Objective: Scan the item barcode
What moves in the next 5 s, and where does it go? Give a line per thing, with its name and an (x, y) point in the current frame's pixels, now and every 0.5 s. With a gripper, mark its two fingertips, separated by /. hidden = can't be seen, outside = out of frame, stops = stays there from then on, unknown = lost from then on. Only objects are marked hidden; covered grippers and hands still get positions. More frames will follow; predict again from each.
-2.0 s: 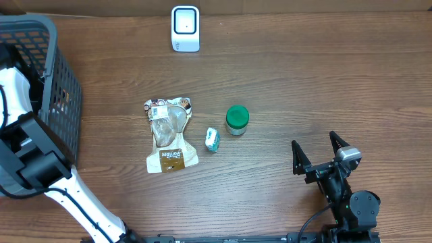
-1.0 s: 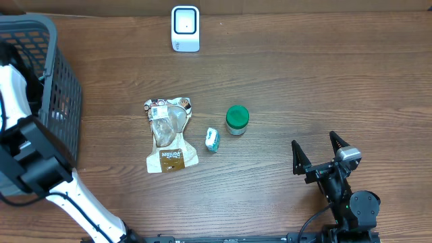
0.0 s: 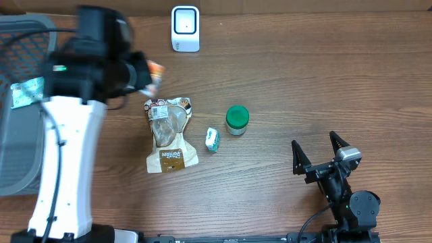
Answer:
orange tissue pack: (151, 78) (177, 102) (203, 127) (211, 137) (211, 136) (206, 136) (199, 136) stops
robot's left gripper: (150, 79)/(150, 79) (201, 113)/(201, 113) (208, 131)/(208, 131) (203, 133)/(205, 132) (193, 133)/(214, 128) (185, 128)/(207, 124) (172, 89)/(200, 85) (13, 63)/(40, 41) (16, 86)/(35, 76) (27, 88)/(47, 81) (32, 92)/(49, 86)

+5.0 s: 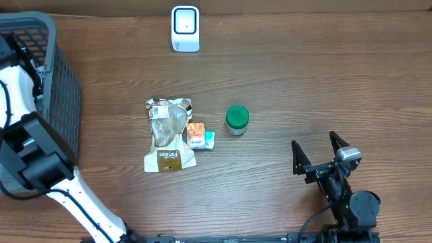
small teal tissue pack: (207, 140) (207, 140) (207, 140) (207, 140) (207, 140) (207, 140) (207, 140) (205, 142) (198, 147) stops
flat teal wipes packet: (29, 90) hidden hidden hidden (116, 51) hidden hidden hidden (213, 128) stops
robot's left gripper: (32, 92)/(49, 86) (40, 94)/(49, 91) (42, 100)/(43, 100) (12, 67)/(13, 66) (129, 70)/(130, 70) (209, 108)/(210, 108) (220, 115)/(220, 115) (215, 120)/(231, 130) (214, 114)/(228, 123) (178, 88)/(205, 91) (130, 85)/(165, 79)

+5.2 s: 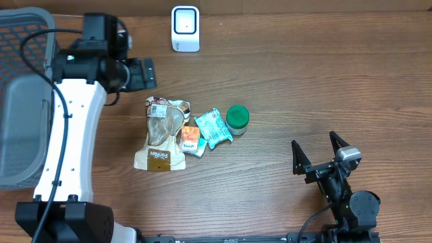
robot's left gripper: (114, 85)/(150, 78) (106, 84)/(142, 79) stops
robot's right gripper: (296, 142)/(329, 133) (295, 142)/(328, 133) (289, 143)/(319, 131) (290, 111)/(320, 105) (248, 100)/(278, 93) (236, 100)/(266, 91) (236, 97)/(265, 94) (228, 108)/(256, 104) (228, 115)/(252, 112) (229, 116)/(249, 115) (233, 116)/(249, 109)

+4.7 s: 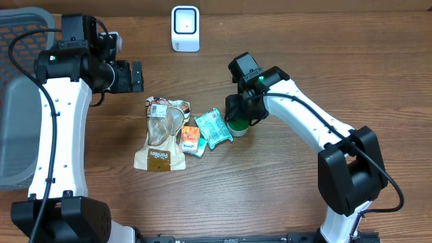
jar with green lid: (238, 122) (245, 117) (246, 117) (245, 121) (245, 125) (245, 127) (246, 128) (246, 128) (249, 127) (251, 118) (250, 120)
robot's right gripper: (231, 117)/(248, 115) (237, 120)/(248, 107) (244, 125)/(243, 108) (247, 133)/(242, 116) (246, 137)/(239, 107) (231, 121)/(253, 102) (232, 114)/(262, 114) (237, 121)/(264, 123) (242, 124)/(261, 121) (243, 123)/(253, 106) (243, 125)/(247, 106)

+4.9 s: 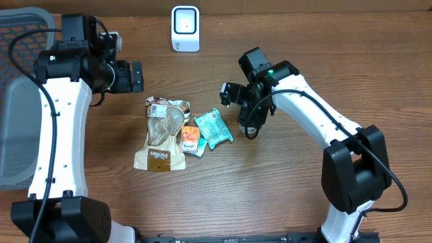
jar with green lid: (250, 119) (249, 120) (249, 120) (248, 120) (248, 120) (248, 120) (247, 117) (243, 112) stops
robot's right gripper: (245, 125)/(249, 105) (236, 127)/(251, 104) (238, 107)/(262, 88) (237, 112)/(259, 92) (239, 123)/(258, 102) (240, 126)/(257, 107) (242, 121)/(253, 109) (237, 109)/(253, 105) (230, 107)/(258, 103) (233, 106)/(257, 96) (233, 109)/(256, 99)

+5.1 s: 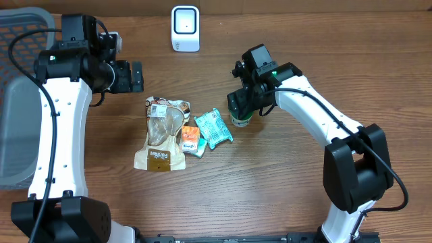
jar with green lid: (241, 113) (241, 113) (241, 113) (241, 113) (242, 113) (243, 113) (236, 112) (237, 94) (235, 86) stops
robot's right gripper: (232, 110)/(255, 100) (230, 110)/(256, 98) (229, 112)/(256, 101) (231, 111)/(255, 100) (233, 111)/(254, 102) (239, 113)/(254, 107) (228, 110)/(243, 104) (233, 90)/(240, 88) (239, 81)/(240, 81) stops

